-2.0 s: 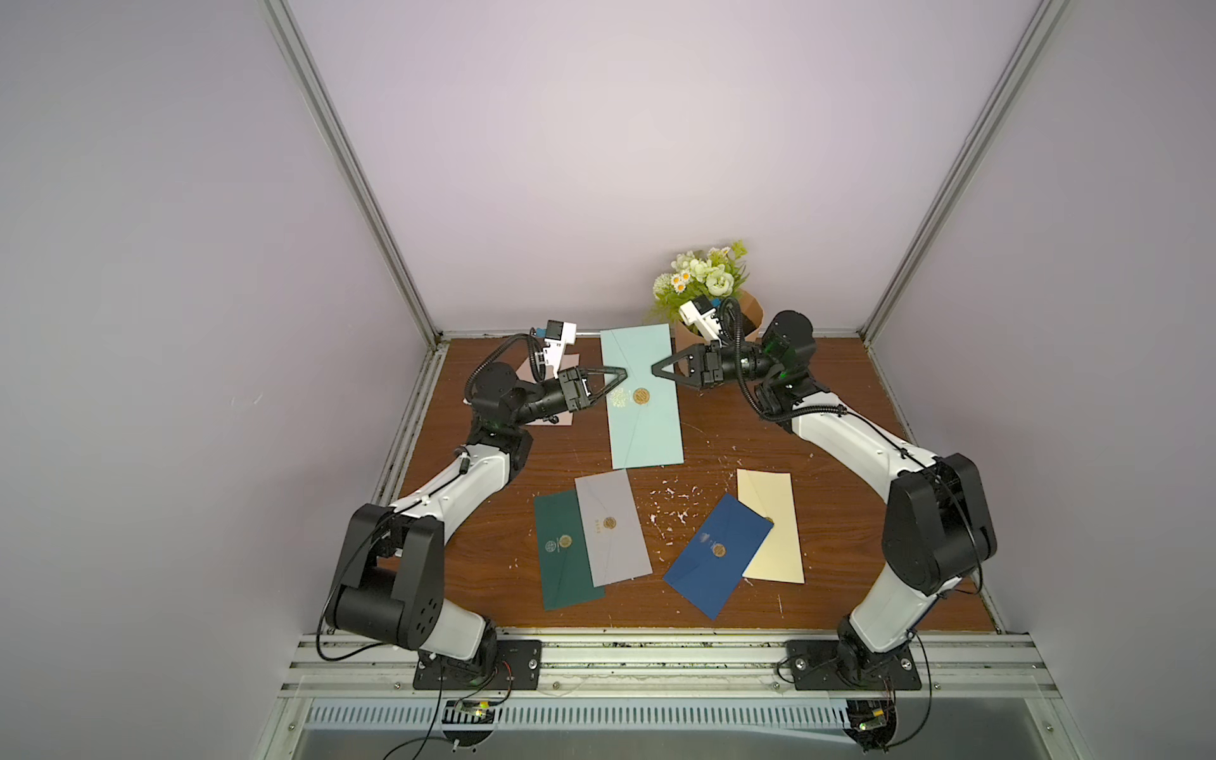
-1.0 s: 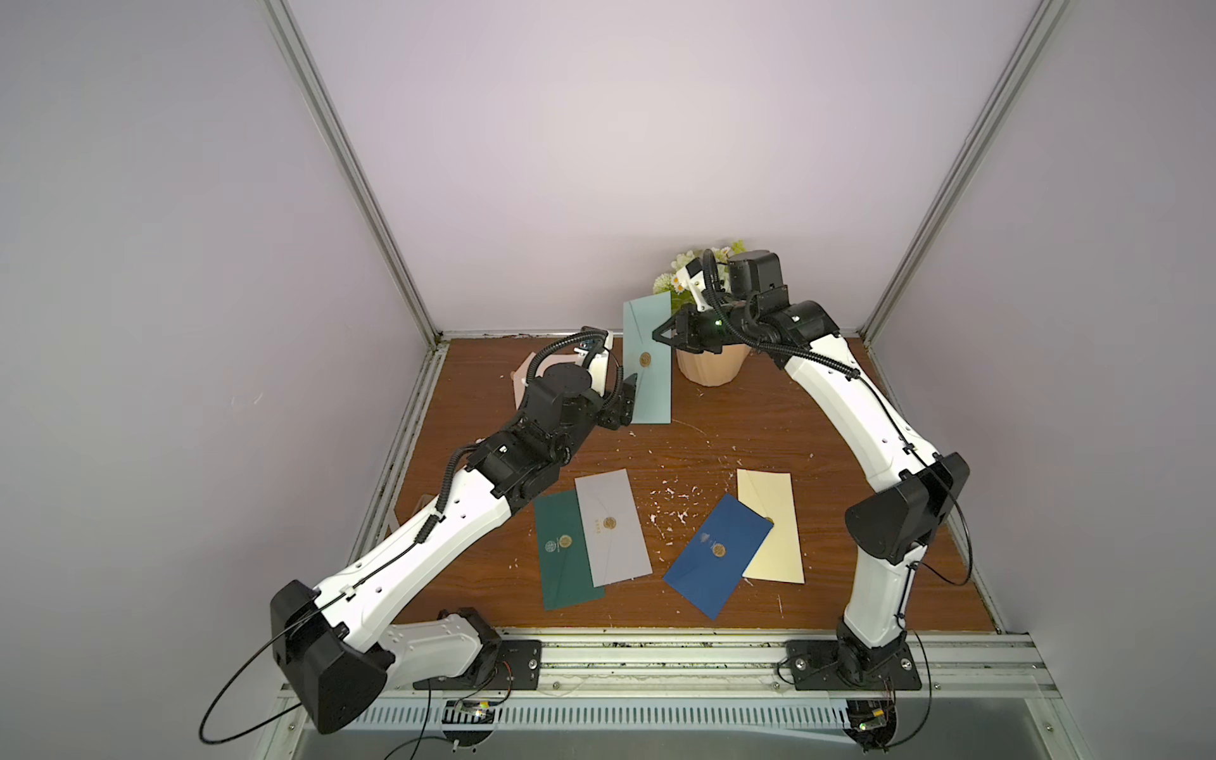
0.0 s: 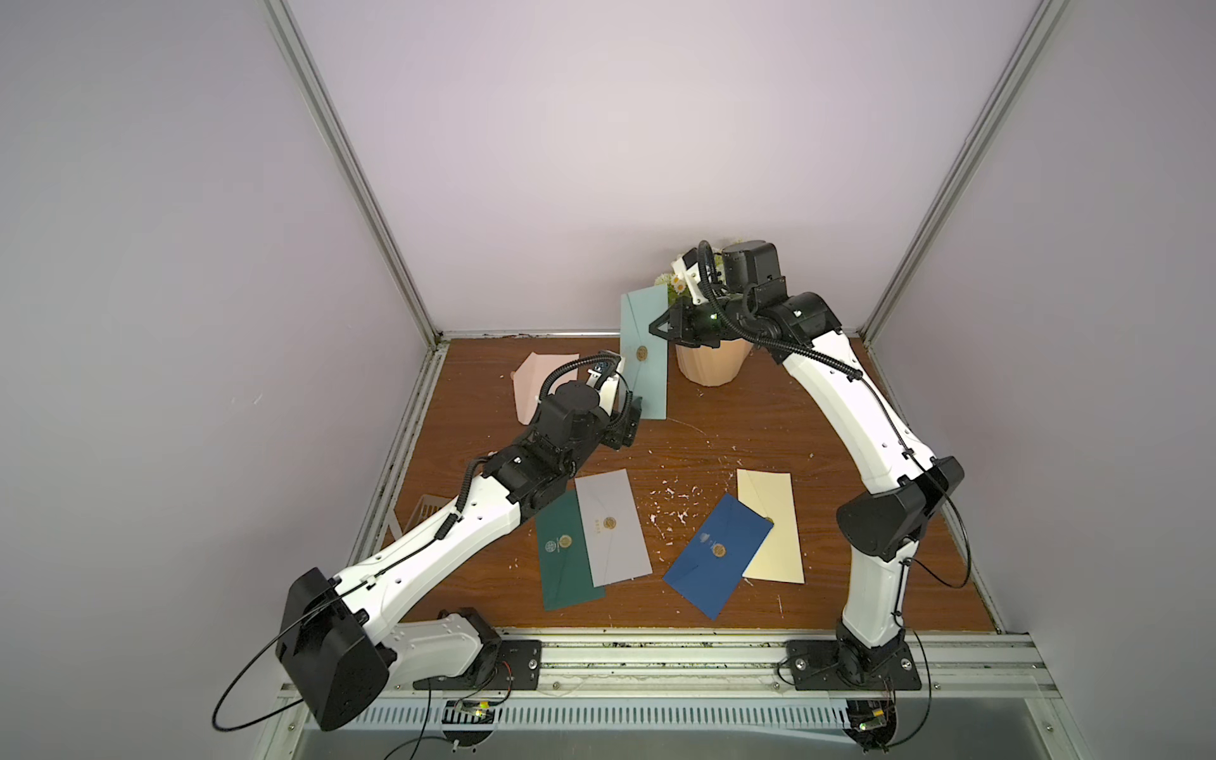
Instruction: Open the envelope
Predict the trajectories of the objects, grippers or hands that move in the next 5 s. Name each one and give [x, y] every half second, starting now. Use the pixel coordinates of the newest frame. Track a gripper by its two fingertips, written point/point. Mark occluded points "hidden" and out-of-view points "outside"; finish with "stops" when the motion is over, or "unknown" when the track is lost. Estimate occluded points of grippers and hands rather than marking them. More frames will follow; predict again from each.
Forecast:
robot's left gripper: [602, 386]/[641, 402] [591, 380]/[632, 392] [580, 377]/[623, 386] [574, 372]/[618, 378] [572, 370]/[616, 375] [575, 356]/[621, 359] [569, 369]/[621, 378] [588, 380]/[635, 392] [579, 384]/[626, 391] [573, 372]/[621, 377] [576, 368]/[624, 372]

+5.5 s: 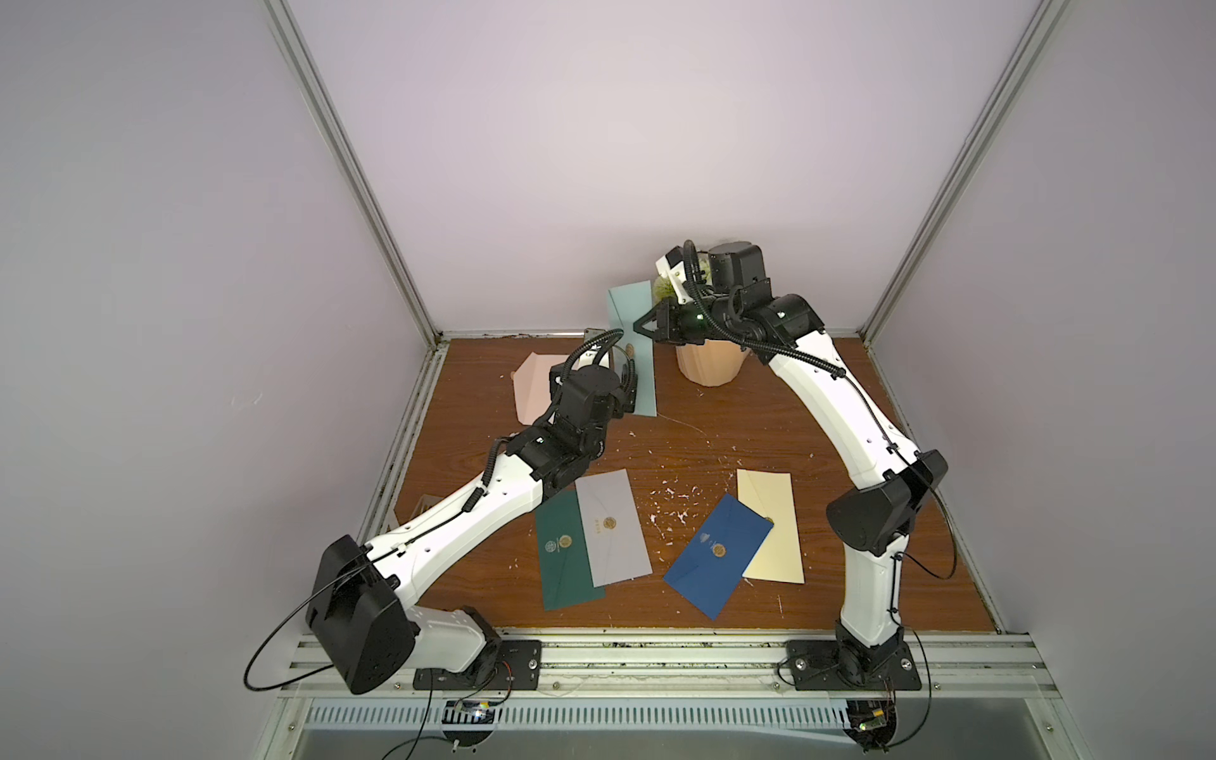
light blue envelope: [633, 350] [633, 351] [633, 353] [634, 353] [630, 361] [619, 369] [608, 370] [606, 362] [600, 355] [617, 342] [617, 336]
robot's left gripper: [574, 364]/[623, 368] [575, 361]/[625, 365] [572, 361]/[623, 365] [570, 360]/[622, 364] [559, 357]/[612, 359] [534, 364]/[587, 361] [518, 374]/[571, 367] [495, 381]/[548, 370] [505, 374]/[557, 364] [479, 386]/[535, 374] [561, 413]/[599, 413]
robot's right gripper: [634, 325]/[634, 325] [633, 328]/[634, 328] [631, 329]/[632, 329] [631, 330]/[632, 330] [628, 341]/[628, 341] [627, 342]/[628, 342] [615, 342]/[616, 343] [622, 333]/[622, 334] [621, 329]/[621, 330] [647, 317]/[647, 317] [648, 310]/[647, 311]

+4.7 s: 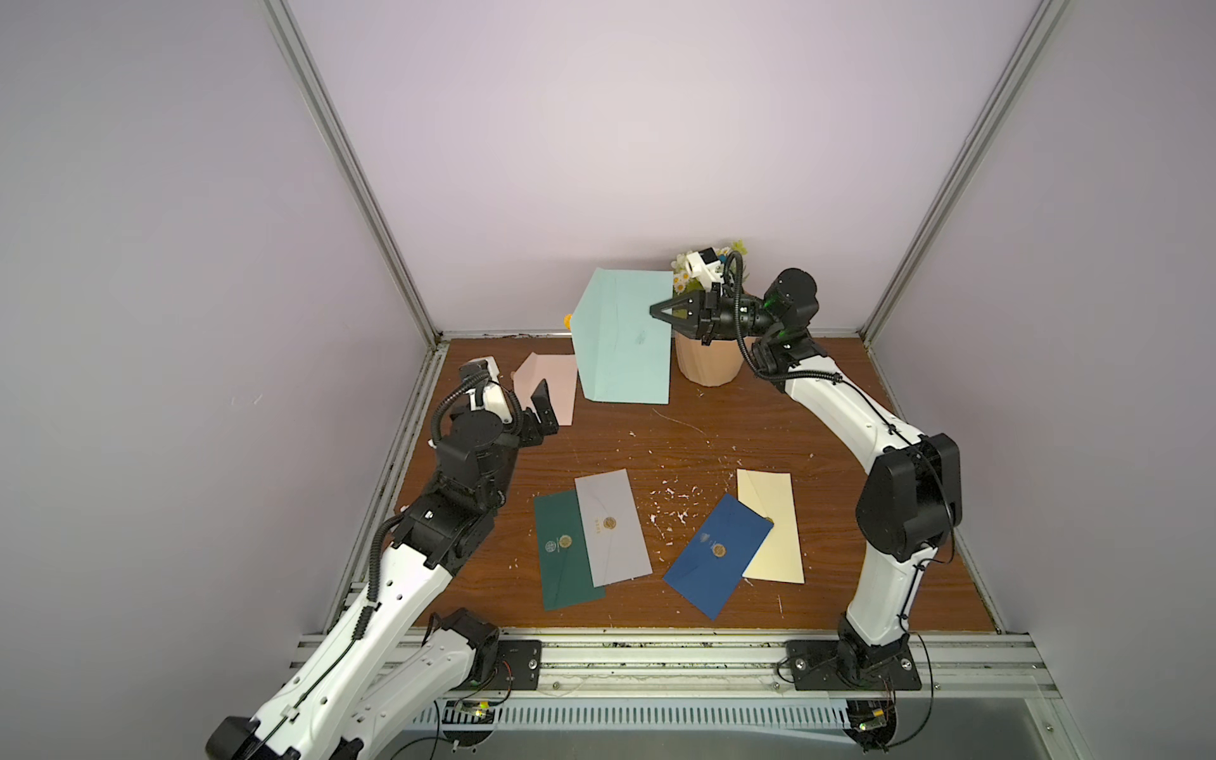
light blue envelope: [623, 336] [617, 338] [617, 344] [614, 352] [608, 359] [600, 366] [593, 372] [625, 370] [636, 380] stops
robot's left gripper: [494, 393]/[548, 385] [574, 413]/[605, 414] [568, 395]/[596, 392] [594, 383]/[602, 382] [592, 380]/[592, 380] [586, 380]/[586, 380] [590, 384]/[590, 384] [623, 374]/[623, 374] [624, 394]/[629, 389] [612, 407]/[629, 393] [583, 401]/[606, 392]
robot's right gripper: [652, 310]/[652, 311] [647, 310]/[647, 311] [645, 319]/[645, 319] [642, 328]/[642, 328] [641, 330]/[641, 330] [643, 319]/[648, 334] [696, 340]/[720, 341] [730, 361]/[760, 361] [738, 367]/[770, 368] [726, 368]/[757, 370] [696, 375]/[717, 380]

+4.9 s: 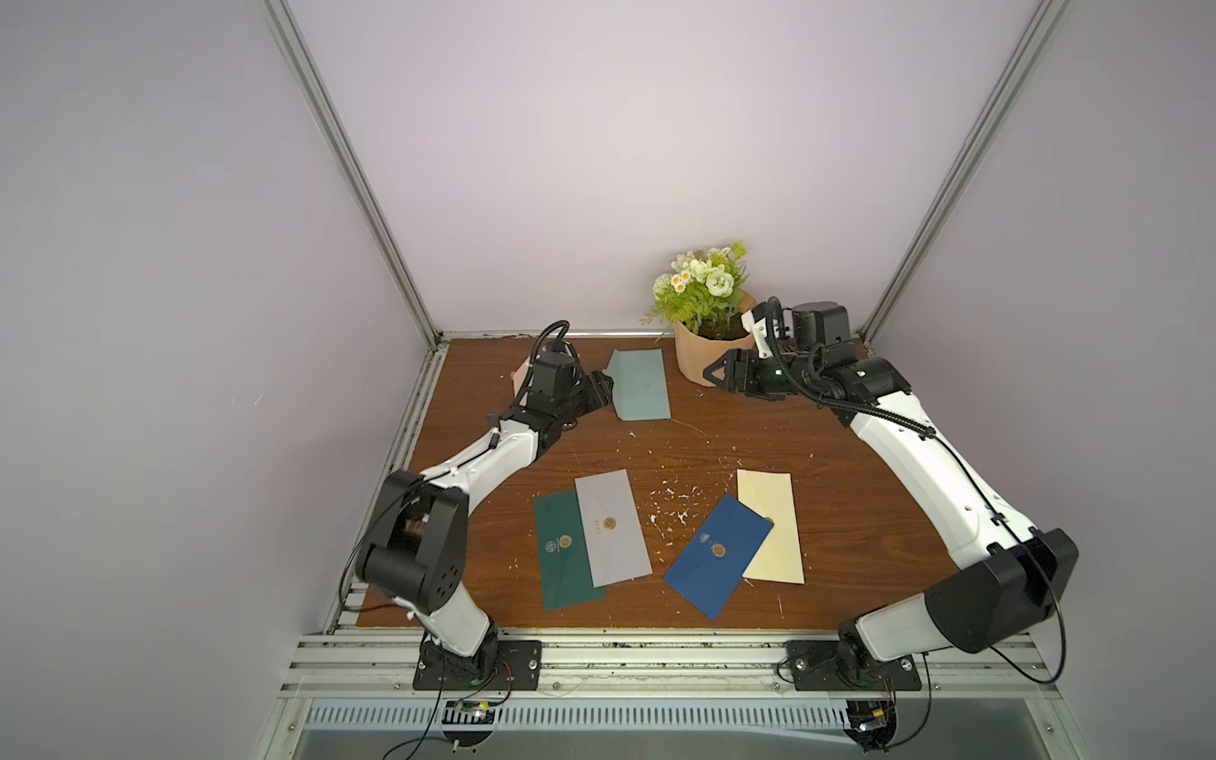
robot's left gripper: [590, 393]/[613, 383] [571, 472]/[598, 462] [575, 507]/[601, 495] [577, 478]/[603, 466] [575, 486]/[600, 473] [577, 503]/[600, 490] [585, 500]/[605, 489] [599, 487]/[606, 483] [610, 491]/[620, 486] [610, 507]/[615, 504] [604, 499]/[618, 494]
robot's right gripper: [706, 370]/[729, 374] [639, 432]/[656, 434] [633, 460]/[647, 462] [636, 502]/[638, 503] [635, 521]/[638, 521] [638, 526]/[640, 526] [636, 528]/[639, 528] [635, 532]/[637, 532] [636, 537]/[638, 537] [634, 535]/[636, 535] [632, 525]/[635, 524]

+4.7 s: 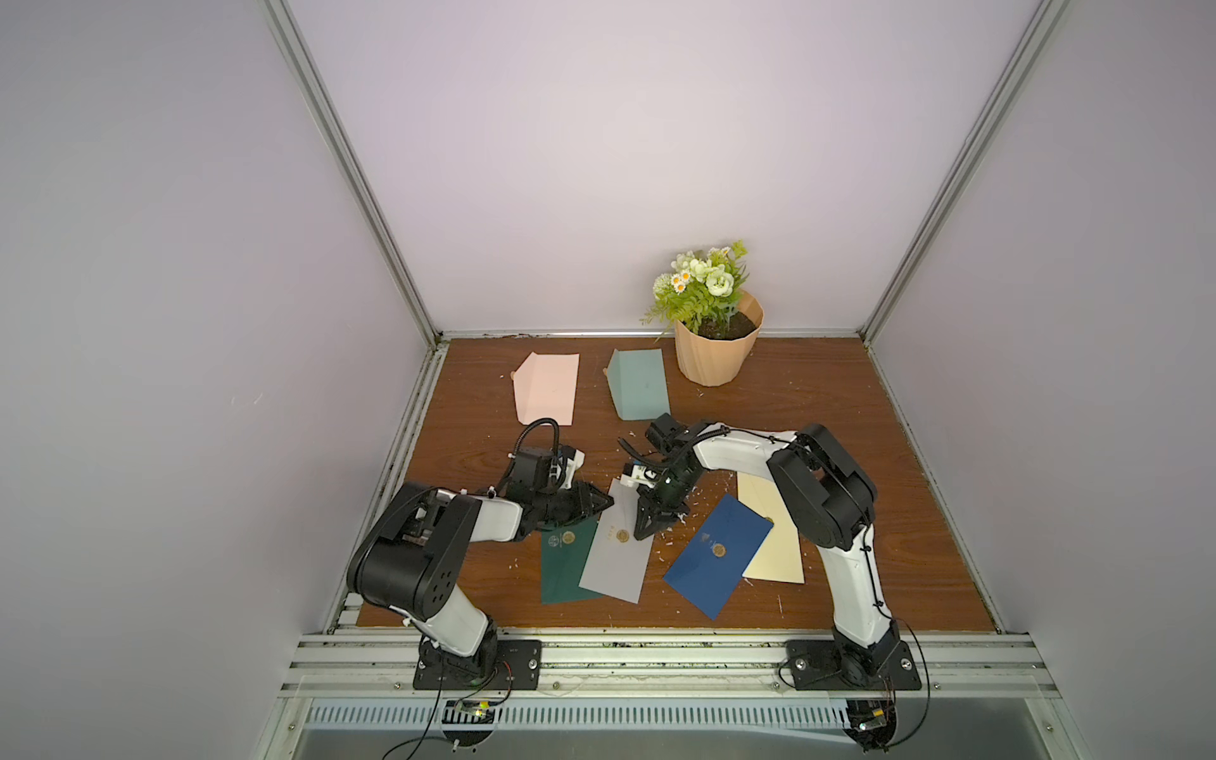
gray envelope: [619, 540] [623, 536] [623, 536] [620, 535] [615, 532] [614, 529] [613, 529] [612, 505] [613, 420] [617, 383] [622, 378]
robot's left gripper: [609, 508]/[616, 504] [600, 498]/[615, 492] [597, 501]/[613, 494] [601, 504]/[617, 497] [608, 497]/[615, 494] [619, 488]/[623, 486] [626, 502]/[629, 500] [626, 478]/[626, 478] [618, 383]/[618, 383] [612, 337]/[612, 337] [614, 339]/[614, 339]
robot's right gripper: [633, 534]/[635, 534] [628, 501]/[633, 500] [656, 512]/[659, 512] [651, 519]/[654, 520] [646, 518]/[649, 518] [646, 518]/[649, 518] [641, 514]/[643, 515] [632, 490]/[645, 491] [641, 360]/[652, 361] [642, 346]/[647, 349] [635, 338]/[634, 342]

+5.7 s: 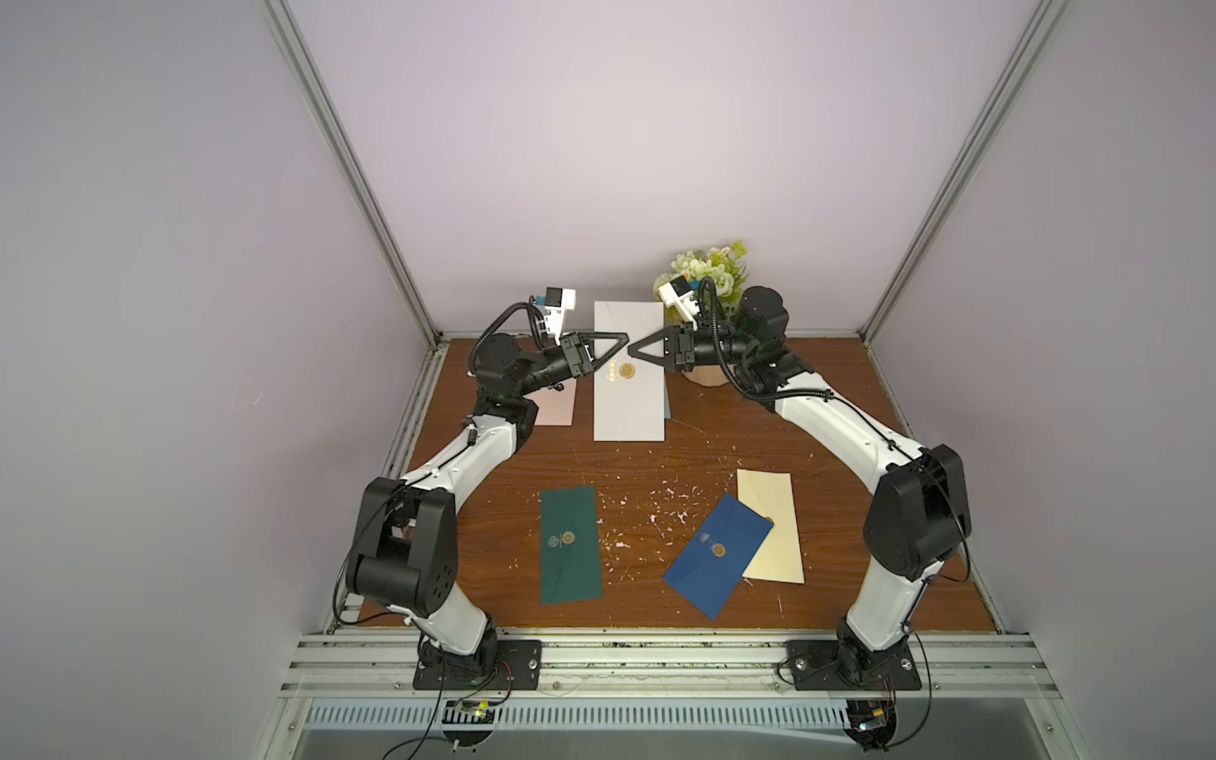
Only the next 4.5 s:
gray envelope: [629, 370] [634, 373] [644, 372] [650, 368] [654, 357] [656, 351] [657, 348] [655, 347] [650, 344] [642, 356]
robot's left gripper: [630, 342]/[630, 341] [611, 348]/[620, 345] [569, 353]/[594, 351] [598, 364]/[630, 370] [613, 386]/[647, 395] [614, 388]/[649, 398] [610, 385]/[647, 395] [602, 380]/[641, 388] [582, 371]/[626, 377] [568, 370]/[616, 373]
robot's right gripper: [630, 350]/[630, 350] [631, 351]/[631, 351] [644, 349]/[645, 349] [652, 344]/[652, 345] [652, 333]/[653, 333] [653, 329]/[654, 329] stops

